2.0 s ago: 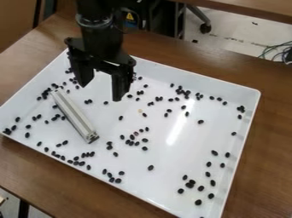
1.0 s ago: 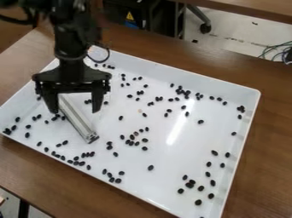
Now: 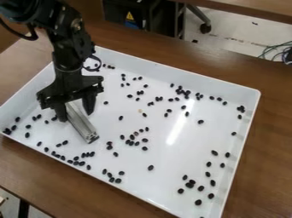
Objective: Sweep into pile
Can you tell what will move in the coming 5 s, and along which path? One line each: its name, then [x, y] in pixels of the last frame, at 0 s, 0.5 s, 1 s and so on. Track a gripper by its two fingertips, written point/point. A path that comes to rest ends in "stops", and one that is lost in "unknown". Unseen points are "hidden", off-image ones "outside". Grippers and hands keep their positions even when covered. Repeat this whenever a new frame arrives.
silver aluminum bar: [74, 116] [88, 117] [108, 116] [138, 122] [212, 157] [221, 159] [219, 159] [151, 140] [83, 122] [42, 113] [83, 117]
black beans: [120, 122] [120, 122] [120, 122] [120, 122] [120, 122] [119, 122] [119, 122] [111, 119] [96, 116] [87, 115] [87, 115]
black robot gripper: [63, 121]/[89, 114] [79, 119]/[97, 116] [99, 117]/[118, 118] [129, 122]/[148, 127] [203, 153]/[222, 166] [210, 155]/[230, 165] [207, 157]/[229, 164] [141, 139]/[159, 144] [73, 119]/[89, 125] [32, 110]/[47, 118] [74, 112]/[89, 122]

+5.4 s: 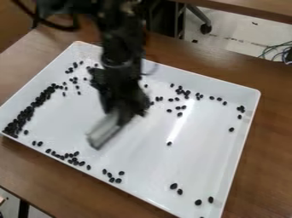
silver aluminum bar: [116, 120] [179, 145] [216, 159] [205, 145] [187, 125] [120, 108] [106, 106] [105, 109] [104, 111] [132, 118] [178, 128]
black beans: [87, 115] [87, 115] [87, 115] [87, 115] [86, 114] [81, 114] [80, 114] [79, 115] stops
black robot gripper: [108, 113]/[121, 125] [168, 141]/[185, 153] [204, 156]/[223, 167] [194, 142]/[212, 152] [178, 122]/[193, 130] [110, 104]/[125, 112] [96, 102]/[111, 110] [95, 102]/[110, 113] [95, 103]/[109, 115] [122, 110]/[136, 122] [169, 122]/[183, 133]

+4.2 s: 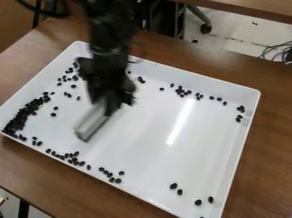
silver aluminum bar: [104, 112] [150, 122] [197, 132] [208, 130] [174, 108] [124, 94] [83, 88] [49, 94] [65, 89] [116, 108] [164, 139]
black beans: [77, 115] [77, 115] [77, 115] [77, 115] [76, 115] [71, 114] [68, 113] [65, 115] stops
black robot gripper: [94, 103]/[108, 116] [141, 115]/[155, 127] [187, 126]/[202, 138] [199, 126]/[213, 136] [166, 106]/[180, 113] [114, 91]/[129, 97] [73, 85]/[87, 90] [39, 92]/[54, 97] [54, 86]/[70, 92] [107, 103]/[122, 113] [155, 132]/[170, 145]

